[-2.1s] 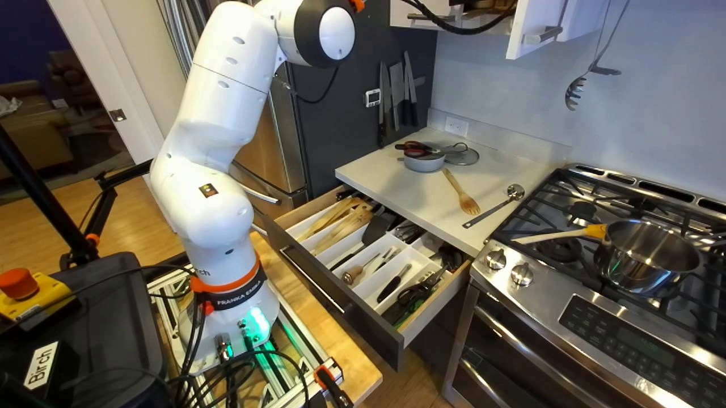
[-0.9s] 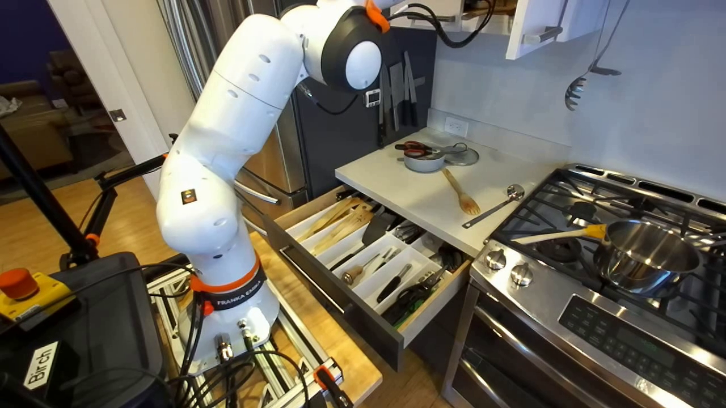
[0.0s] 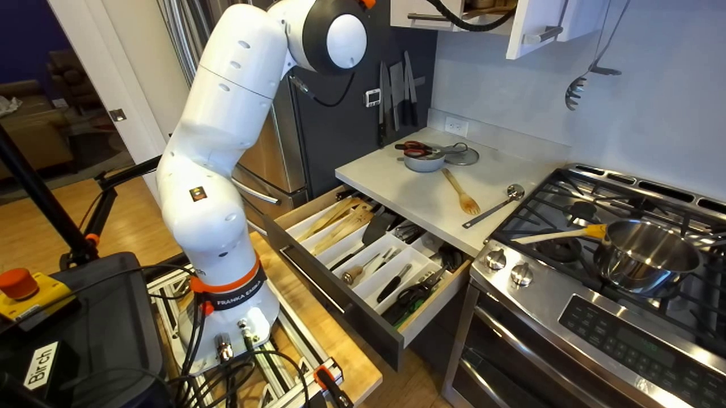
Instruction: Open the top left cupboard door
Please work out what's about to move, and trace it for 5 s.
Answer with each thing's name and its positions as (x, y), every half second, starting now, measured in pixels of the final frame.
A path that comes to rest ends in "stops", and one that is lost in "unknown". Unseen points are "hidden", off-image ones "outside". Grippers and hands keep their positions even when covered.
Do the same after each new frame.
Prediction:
white cupboard door: (427, 14) (427, 14) (427, 14) (427, 14) (423, 15) (417, 16) (407, 16) hidden hidden (380, 16) (378, 16)

